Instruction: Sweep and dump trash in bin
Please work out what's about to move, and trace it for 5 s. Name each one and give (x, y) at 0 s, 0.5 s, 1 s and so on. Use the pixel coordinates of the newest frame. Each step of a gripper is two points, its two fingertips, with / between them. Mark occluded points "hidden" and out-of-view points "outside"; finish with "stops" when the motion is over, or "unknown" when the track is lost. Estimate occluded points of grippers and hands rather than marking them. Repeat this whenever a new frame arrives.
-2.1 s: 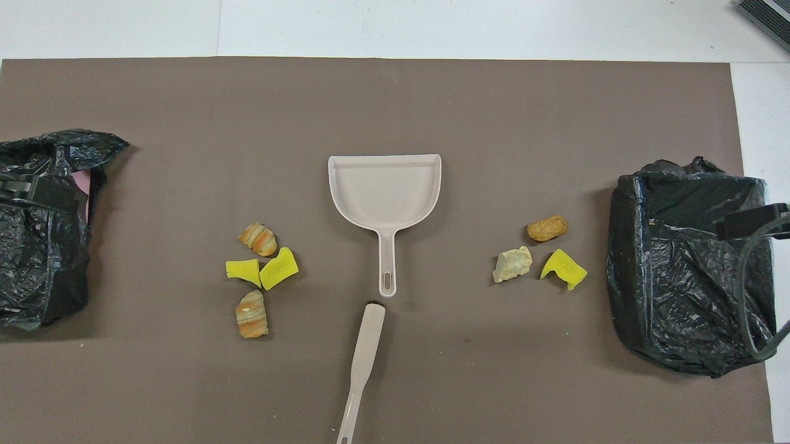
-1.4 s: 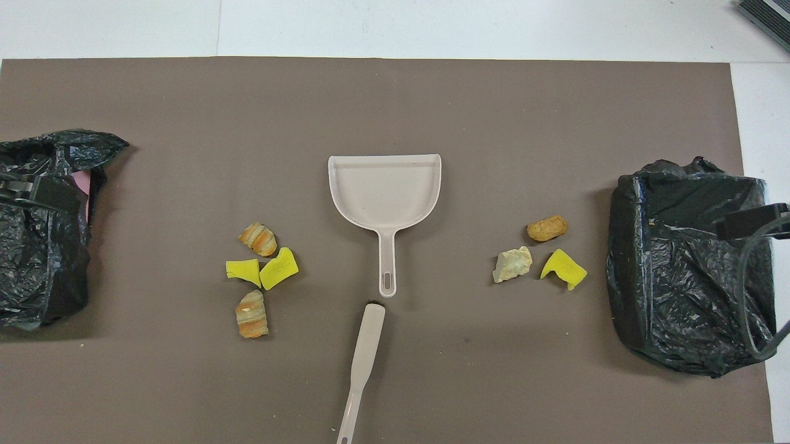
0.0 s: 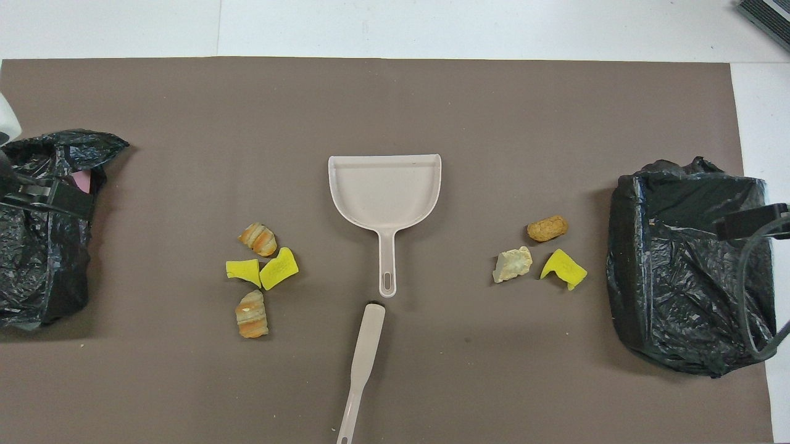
beige hand brush: (362, 368) (362, 368) (362, 368) (362, 368) (362, 368) (362, 368) (358, 367) (330, 351) (314, 342) (249, 312) (206, 299)
robot's left gripper: (89, 217)/(21, 207) (134, 240)/(71, 226) (221, 275)/(170, 253) (306, 341)/(262, 311) (363, 392)/(322, 365) (367, 410)/(325, 387) (354, 402)/(338, 394) (320, 378)/(308, 374) (273, 339)/(259, 337) (220, 317)/(206, 317) (213, 321)/(199, 322)
robot's right gripper: outside/(724, 229) outside/(726, 232) (753, 215)/(679, 217) (650, 198)/(583, 201) (579, 199)/(519, 203) (514, 214)/(459, 216) (479, 233)/(426, 236) (449, 248)/(398, 252) (411, 263)/(364, 265) (411, 270)/(367, 272) (398, 267)/(382, 267)

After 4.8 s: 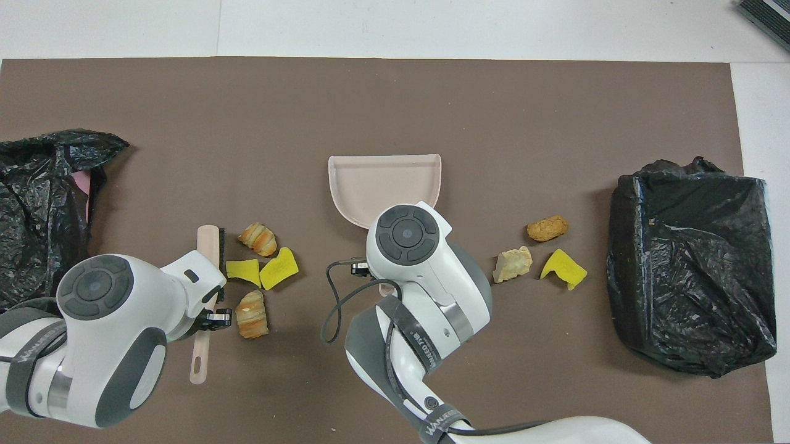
beige dustpan: (385, 201) (387, 198) (398, 179) (390, 185) (386, 211) (387, 231) (390, 243) stops
beige hand brush: (205, 300) (207, 297) (214, 298) (217, 298) (218, 299) (222, 301) (229, 305) (235, 307) (273, 303) (331, 293) (328, 296)
striped pastry piece: (258, 239) (258, 239) (258, 239) (258, 239) (258, 239) (258, 239) (258, 239) (258, 239) (281, 235) (320, 229) (320, 231)
small yellow sponge scrap: (243, 270) (243, 263) (244, 263) (244, 263) (245, 263) (248, 264) (251, 267) (256, 270) (295, 269) (355, 264) (357, 264)
larger yellow sponge scrap: (279, 268) (279, 268) (279, 268) (279, 268) (279, 268) (279, 268) (282, 269) (285, 270) (318, 276) (371, 285) (374, 284)
robot's left gripper: (212, 322)/(198, 323) (217, 318)/(204, 319) (225, 319)/(212, 321) (226, 320)/(213, 321) (228, 321)/(215, 322) (232, 322)/(219, 324) (240, 326)/(227, 329) (247, 329)/(234, 332) (300, 322)/(288, 325) (354, 309)/(341, 312) (338, 328)/(326, 334)
robot's right gripper: (404, 270)/(376, 271) (403, 262)/(388, 263) (425, 247)/(410, 251) (451, 229)/(440, 240) (461, 223)/(457, 238) stops

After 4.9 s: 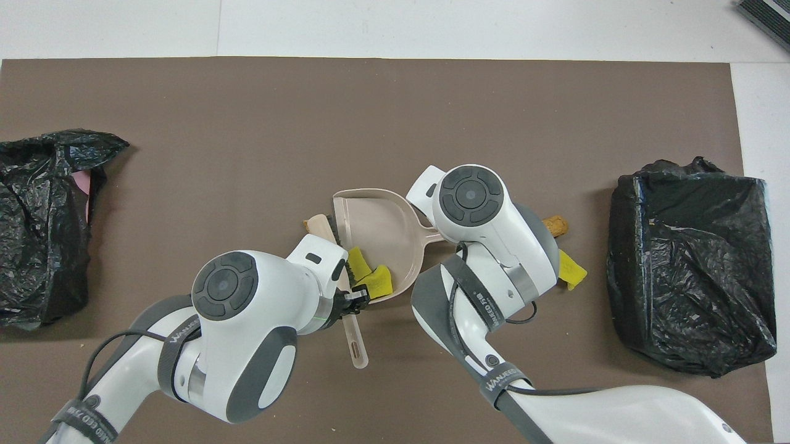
beige dustpan: (386, 244) (386, 244) (386, 244) (386, 244) (386, 244) (386, 244) (386, 244) (392, 238) (446, 207) (553, 191) (684, 206)
beige hand brush: (337, 287) (306, 319) (275, 369) (287, 328) (339, 300) (326, 274) (308, 255) (301, 276) (315, 333) (333, 354) (341, 359)
striped pastry piece: (320, 231) (320, 231) (320, 231) (320, 231) (322, 230) (337, 220) (351, 212) (357, 206) (412, 171) (515, 151) (640, 165)
striped bread roll piece: hidden hidden hidden (298, 300) (352, 255) (364, 246) (369, 243) (375, 237) (428, 205) (531, 189) (655, 206)
small yellow sponge scrap: (357, 264) (357, 265) (357, 265) (357, 265) (386, 245) (397, 239) (404, 236) (409, 230) (464, 203) (570, 190) (699, 206)
larger yellow sponge scrap: (374, 284) (373, 285) (373, 285) (373, 285) (381, 280) (383, 279) (385, 279) (390, 273) (440, 245) (540, 235) (664, 255)
robot's left gripper: (350, 315)/(338, 321) (308, 359)/(295, 367) (284, 395)/(271, 403) (307, 344)/(296, 351) (353, 315)/(342, 319) (371, 299)/(359, 302) (312, 283)/(300, 285) (303, 323)/(291, 325) (335, 367)/(322, 369) (355, 374)/(331, 379) (348, 307)/(302, 323)
robot's right gripper: (459, 221)/(461, 236) (459, 221)/(461, 236) (459, 221)/(461, 236) (459, 221)/(461, 236) (459, 221)/(461, 236) (459, 221)/(461, 236) (459, 221)/(462, 236) (463, 217)/(465, 232) (559, 181)/(560, 198) (695, 173)/(694, 193) outside

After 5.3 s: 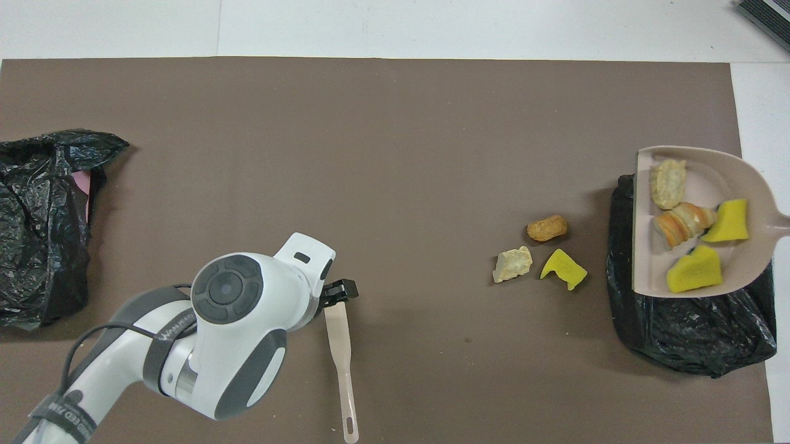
beige dustpan: (713, 222) (761, 253) (778, 264) (778, 262) (781, 256) (784, 253) (742, 232) (643, 179) (547, 134) (490, 116) (414, 144)
striped pastry piece: (669, 183) (702, 219) (680, 220) (684, 218) (684, 218) (684, 218) (684, 218) hidden hidden hidden (684, 218)
striped bread roll piece: (684, 223) (716, 257) (691, 267) (693, 266) (698, 267) (706, 268) stops
small yellow sponge scrap: (728, 222) (765, 257) (726, 270) (728, 268) (735, 270) (746, 275) hidden (746, 275) stops
larger yellow sponge scrap: (694, 269) (727, 300) (736, 310) (712, 317) (716, 314) stops
robot's left gripper: (320, 255)/(274, 267) (240, 211)/(188, 214) (150, 212)/(90, 207) (107, 219)/(38, 215) (94, 223)/(26, 220) (96, 224)/(28, 219) (97, 224)/(29, 219) (97, 224)/(28, 220) (96, 231)/(27, 227) (96, 233)/(27, 230) (104, 243)/(37, 239)
robot's right gripper: outside outside outside outside outside outside outside (742, 210)/(729, 230) (613, 191)/(597, 204) (478, 193)/(460, 197) (383, 230)/(366, 230)

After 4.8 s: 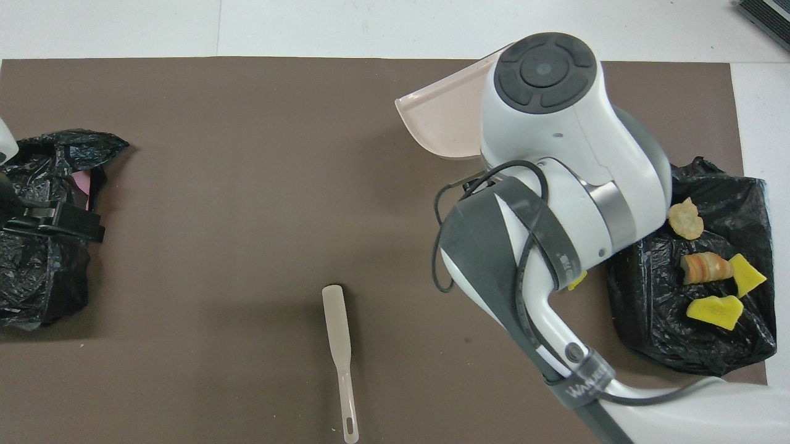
beige dustpan: (469, 113) (350, 181) (338, 194) (338, 197) (338, 197) (338, 197) (338, 197) (338, 197) (338, 198) (336, 193) (316, 165)
robot's left gripper: (99, 237)/(31, 233) (111, 246)/(46, 242) (132, 239)/(68, 232) (143, 233)/(80, 225) (200, 217)/(141, 210) (306, 212)/(254, 210) (352, 229)/(305, 230) (354, 245)/(308, 246) (344, 251)/(317, 252) (340, 244)/(325, 244) (334, 213)/(317, 213)
robot's right gripper: (422, 211)/(404, 212) (356, 244)/(339, 244) (346, 257)/(329, 258) (382, 241)/(338, 240) (409, 318)/(348, 320) (412, 416)/(354, 426) (405, 407)/(352, 418) (379, 407)/(329, 420) (378, 409)/(330, 422) stops

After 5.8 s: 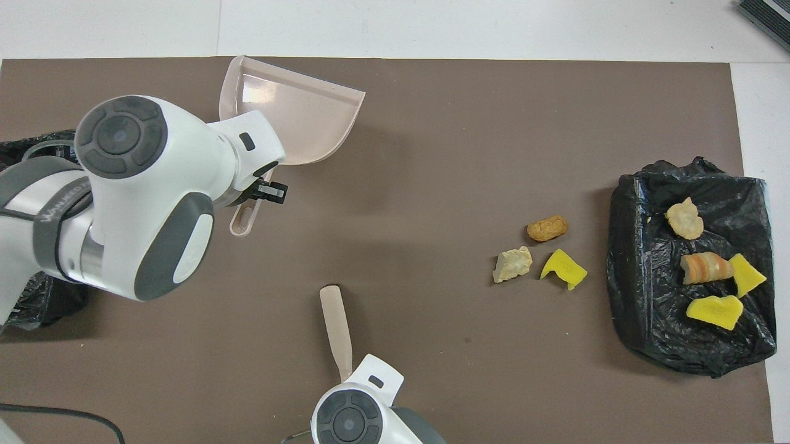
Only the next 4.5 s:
beige dustpan: (285, 121) (270, 147) (257, 175) (275, 217) (331, 255) (362, 269) stops
beige hand brush: (343, 359) (397, 356) (461, 344) (551, 301) (588, 288) (590, 290) (578, 290) (514, 297) (450, 305) (401, 314)
brown nugget: (547, 228) (547, 228) (547, 228) (547, 228) (547, 228) (547, 228) (534, 229) (476, 234) (418, 233) (389, 228)
pale cream food chunk: (512, 264) (512, 264) (512, 264) (512, 264) (512, 264) (512, 264) (504, 264) (463, 264) (406, 259) (368, 247)
arched yellow sponge scrap: (564, 268) (564, 268) (564, 268) (564, 268) (562, 268) (562, 268) (550, 268) (494, 270) (427, 278) (374, 285)
robot's left gripper: (268, 191)/(250, 186) (224, 205)/(208, 196) (190, 219)/(179, 206) (191, 241)/(187, 224) (264, 268)/(264, 251) (296, 286)/(294, 270) stops
robot's right gripper: (364, 414)/(350, 417) (376, 419)/(361, 422) (473, 427)/(457, 428) (572, 359)/(556, 358) (602, 344)/(586, 344) (609, 342)/(594, 342) (599, 341)/(584, 341) (530, 351)/(516, 352) (464, 359)/(451, 360) (405, 374)/(391, 374)

